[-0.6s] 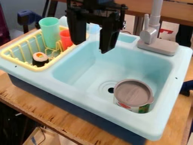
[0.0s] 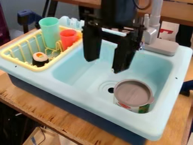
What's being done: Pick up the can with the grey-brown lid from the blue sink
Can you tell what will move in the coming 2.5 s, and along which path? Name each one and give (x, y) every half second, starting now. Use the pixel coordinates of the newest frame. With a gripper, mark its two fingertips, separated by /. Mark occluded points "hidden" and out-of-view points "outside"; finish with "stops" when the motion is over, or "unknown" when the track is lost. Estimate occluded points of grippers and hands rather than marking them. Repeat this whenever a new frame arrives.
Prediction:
can with grey-brown lid: (133, 97) (133, 97) (133, 97) (134, 96) (141, 91) (148, 81)
black robot gripper: (92, 59)/(119, 71) (101, 82)/(129, 94) (105, 99)/(134, 113) (110, 98)/(138, 113) (116, 96)/(142, 110) (126, 84)/(150, 98)

